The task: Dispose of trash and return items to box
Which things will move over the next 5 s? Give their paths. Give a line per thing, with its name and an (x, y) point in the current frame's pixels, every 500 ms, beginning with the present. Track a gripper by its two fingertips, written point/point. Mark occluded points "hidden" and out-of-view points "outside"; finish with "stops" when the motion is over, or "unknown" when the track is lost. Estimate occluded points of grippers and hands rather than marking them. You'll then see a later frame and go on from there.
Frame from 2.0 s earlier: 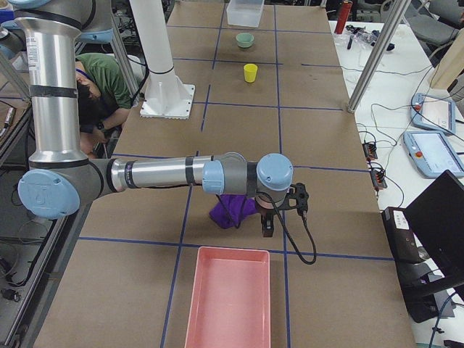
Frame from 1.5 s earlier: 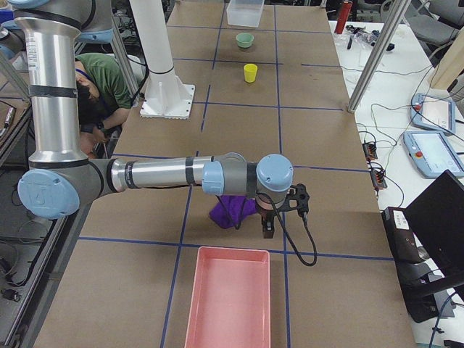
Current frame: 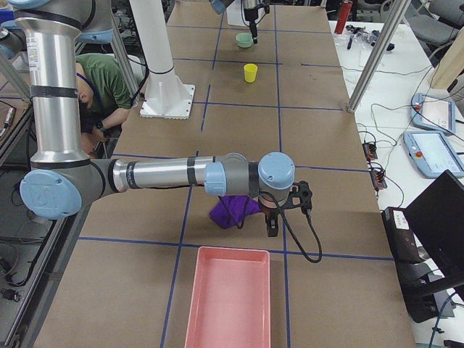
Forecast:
purple cloth: (235, 207) (235, 207) (235, 207) (235, 207) (235, 207) (235, 207) (235, 207) (235, 207) (235, 207) (237, 198) (239, 189)
yellow cup: (250, 72) (250, 72) (250, 72) (250, 72) (257, 60) (266, 43) (273, 31) hidden hidden hidden hidden
robot's left gripper: (253, 46)/(254, 51) (249, 61)/(251, 67) (248, 67)/(249, 73) (248, 71)/(248, 73) (252, 64)/(252, 64) (265, 41)/(265, 41) (276, 23)/(276, 23) (284, 4)/(284, 5) outside outside outside
robot's right gripper: (268, 205)/(271, 231) (269, 204)/(271, 230) (270, 203)/(272, 229) (270, 203)/(272, 229) (269, 199)/(271, 225) (260, 190)/(260, 213) (242, 197)/(241, 217) (236, 206)/(235, 226) (232, 214)/(232, 225) (232, 214)/(232, 216) (238, 190)/(238, 191)

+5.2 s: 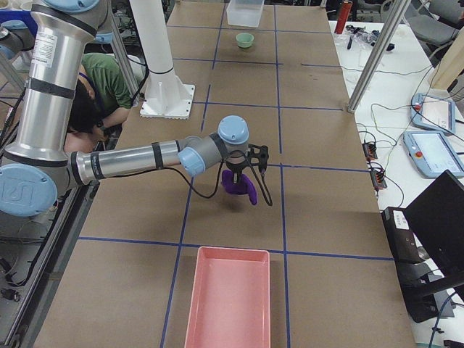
purple cloth: (239, 186) (241, 189) (243, 192) (244, 198) (244, 206) (244, 215) (244, 233) (243, 255) (241, 284) (239, 304) (239, 304)
yellow cup: hidden hidden (249, 5) (249, 7) (248, 12) (248, 16) stops
robot's left gripper: outside outside (249, 4)/(249, 4) (248, 13)/(248, 13) (249, 15)/(248, 16) (255, 8)/(252, 13) outside/(259, 1) outside/(260, 0) (256, 13)/(253, 17) (251, 24)/(249, 29) (246, 34)/(245, 39)
robot's right gripper: (239, 176)/(239, 178) (240, 163)/(239, 164) (243, 173)/(243, 175) (242, 190)/(242, 192) (241, 197)/(241, 199) (241, 203)/(241, 204) (240, 212)/(240, 214) (242, 250)/(243, 252) (242, 270)/(244, 280) (241, 257)/(244, 287) (235, 246)/(237, 278)

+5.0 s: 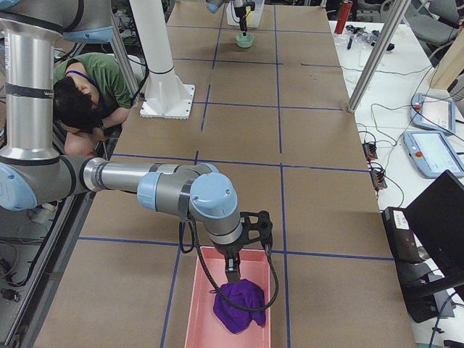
green bowl: (245, 40) (243, 38) (242, 36) (240, 34) (249, 25) hidden hidden hidden hidden (249, 7) (248, 7)
robot's left gripper: (246, 35)/(245, 39) (245, 38)/(245, 40) (242, 40)/(242, 40) (241, 35)/(241, 35) (249, 27)/(249, 27) (264, 6)/(264, 6) outside outside outside outside outside
robot's right gripper: (236, 245)/(237, 277) (242, 227)/(242, 257) (245, 218)/(245, 246) (244, 216)/(246, 242) (244, 223)/(247, 249) (249, 219)/(251, 245) (253, 218)/(256, 244) (253, 219)/(257, 245) (254, 217)/(257, 244) stops

